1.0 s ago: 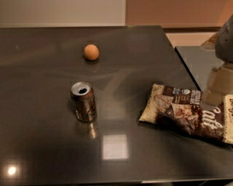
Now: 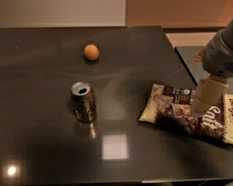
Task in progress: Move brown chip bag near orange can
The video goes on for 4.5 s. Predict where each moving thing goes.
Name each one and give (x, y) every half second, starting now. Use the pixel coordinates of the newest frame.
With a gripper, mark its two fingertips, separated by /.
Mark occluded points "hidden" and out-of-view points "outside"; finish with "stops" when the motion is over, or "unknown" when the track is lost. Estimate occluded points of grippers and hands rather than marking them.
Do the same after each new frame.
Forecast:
brown chip bag: (192, 113) (192, 113) (192, 113) (192, 113) (192, 114) (188, 110) (180, 106) (163, 103) (147, 101) (142, 100)
robot gripper: (196, 115)/(193, 58) (194, 122)/(190, 67) (192, 129)/(187, 77) (190, 132)/(186, 86) (187, 129)/(186, 94) (181, 119)/(181, 102) (171, 108)/(171, 99) (155, 105)/(155, 96) (140, 103)/(141, 93) (134, 102)/(135, 93)

